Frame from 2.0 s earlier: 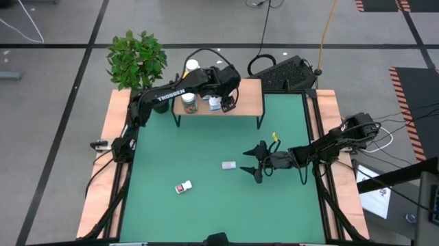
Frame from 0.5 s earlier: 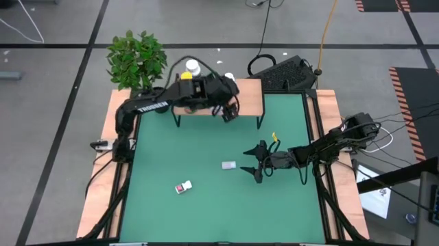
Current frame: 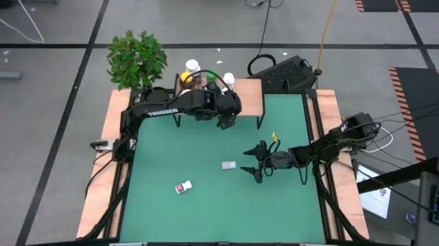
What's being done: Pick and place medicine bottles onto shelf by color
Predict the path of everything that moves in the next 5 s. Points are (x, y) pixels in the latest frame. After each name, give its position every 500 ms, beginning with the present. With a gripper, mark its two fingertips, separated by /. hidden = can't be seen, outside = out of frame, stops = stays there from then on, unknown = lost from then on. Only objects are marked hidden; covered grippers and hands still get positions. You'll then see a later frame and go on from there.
robot's left gripper: (221, 95)/(228, 108) (217, 89)/(225, 102) (211, 83)/(220, 96) (210, 85)/(218, 97) (205, 85)/(214, 97) (201, 87)/(209, 99) (198, 86)/(207, 98) (195, 85)/(205, 97) (211, 142)/(217, 152) (214, 162)/(218, 171) (210, 159)/(215, 167)
robot's right gripper: (240, 167)/(243, 154) (240, 167)/(243, 154) (240, 166)/(243, 154) (240, 167)/(243, 154) (240, 167)/(243, 154) (240, 167)/(243, 154) (240, 167)/(243, 154) (240, 168)/(243, 155) (241, 178)/(240, 163) (233, 179)/(232, 163) (228, 177)/(228, 163)

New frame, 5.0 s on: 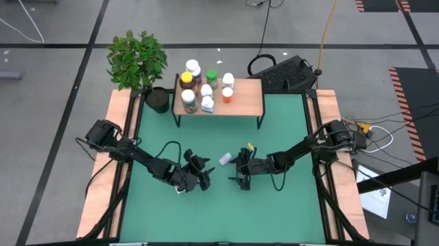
small pink-label bottle: (226, 159) (226, 160) (225, 157) (226, 155) (227, 157) (233, 160) (240, 172) (241, 176) (241, 178) (240, 177) (235, 171)
robot's left gripper: (210, 159)/(215, 167) (224, 158)/(228, 166) (221, 154)/(226, 161) (221, 154)/(225, 160) (224, 156)/(227, 162) (229, 160)/(232, 165) (238, 172)/(239, 179) (240, 177)/(240, 184) (240, 178)/(239, 184) (240, 177)/(239, 185) (232, 169)/(234, 182)
robot's right gripper: (228, 177)/(228, 163) (235, 173)/(236, 158) (243, 173)/(244, 159) (243, 172)/(244, 158) (244, 172)/(244, 158) (244, 176)/(243, 161) (247, 183)/(245, 166) (248, 183)/(246, 166) (245, 186)/(243, 174) (244, 180)/(243, 173) (236, 174)/(236, 167)

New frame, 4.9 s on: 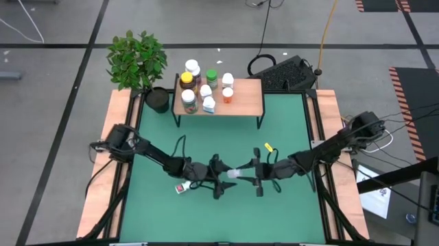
small pink-label bottle: (235, 174) (235, 155) (235, 126) (231, 104) (231, 102) (229, 102) (229, 103) (229, 104) stops
robot's left gripper: (235, 172)/(237, 185) (229, 166)/(233, 177) (223, 169)/(227, 178) stops
robot's right gripper: (237, 177)/(236, 169) (236, 160)/(237, 153) (233, 122)/(236, 116) (228, 106)/(230, 100) (228, 103)/(231, 98) (226, 104)/(228, 98) (226, 104)/(229, 99) (227, 106)/(230, 100) (227, 107)/(230, 100) (229, 105)/(232, 98) (233, 113)/(236, 102)

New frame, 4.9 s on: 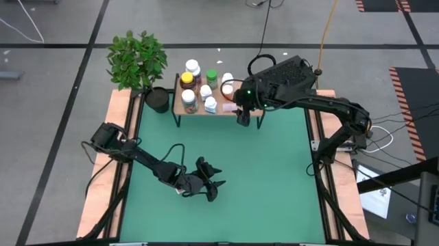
small pink-label bottle: (230, 107) (230, 107) (230, 109) (233, 132) (237, 155) (235, 167) (233, 168) (235, 168) (238, 167) (239, 176) (239, 174)
robot's left gripper: (222, 171)/(226, 181) (222, 169)/(226, 179) (222, 171)/(226, 181) (222, 165)/(226, 175) (227, 164)/(229, 176) (229, 164)/(230, 175) (230, 161)/(231, 172) (231, 164)/(231, 171) (237, 164)/(238, 171) (239, 173)/(238, 180) (240, 171)/(238, 178)
robot's right gripper: (233, 111)/(235, 101) (231, 113)/(233, 102) (232, 114)/(233, 107) (240, 136)/(240, 130) (241, 160)/(241, 154) (236, 172)/(235, 167) (234, 173)/(234, 168) (235, 171)/(233, 164) (245, 166)/(239, 152) (256, 180)/(250, 167) (251, 184)/(246, 171)

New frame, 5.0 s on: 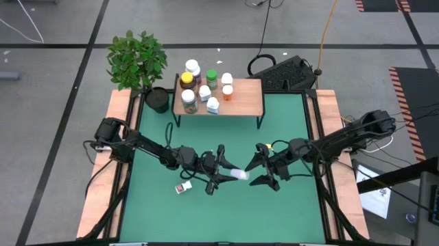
small pink-label bottle: (239, 174) (239, 176) (232, 160) (226, 144) (227, 121) (228, 103) hidden hidden hidden (229, 103) (229, 103)
robot's left gripper: (240, 171)/(238, 178) (240, 171)/(238, 179) (240, 168)/(238, 179) (219, 155)/(223, 169) (213, 152)/(219, 165) (213, 153)/(219, 166) (213, 154)/(219, 166) (213, 152)/(219, 164) (213, 152)/(219, 164) (191, 164)/(197, 177) (182, 184)/(185, 193)
robot's right gripper: (251, 184)/(246, 171) (245, 182)/(243, 173) (236, 175)/(234, 168) (224, 139)/(223, 131) (224, 106)/(225, 100) (225, 103)/(226, 97) (225, 103)/(227, 94) (219, 111)/(220, 103) (214, 108)/(215, 100) (230, 131)/(229, 123) (238, 164)/(237, 155)

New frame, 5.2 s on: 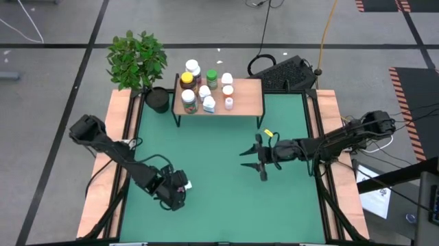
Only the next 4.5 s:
white bottle with red label: (183, 187) (183, 187) (190, 174) (205, 162) (212, 161) (212, 160) (213, 158) (216, 159) (221, 155) (228, 148)
robot's left gripper: (182, 184)/(185, 193) (181, 181)/(184, 190) (187, 172)/(190, 177) (209, 157)/(212, 163) (212, 155)/(215, 161) (212, 152)/(216, 159) (212, 152)/(217, 158) (217, 156)/(221, 163) (216, 153)/(221, 163) (214, 161)/(218, 171)
robot's right gripper: (240, 163)/(239, 155) (240, 163)/(239, 155) (234, 166)/(234, 158) (220, 167)/(220, 156) (217, 157)/(222, 148) (215, 160)/(219, 150) (213, 160)/(216, 150) (213, 158)/(215, 152) (212, 157)/(214, 151) (229, 137)/(230, 130)

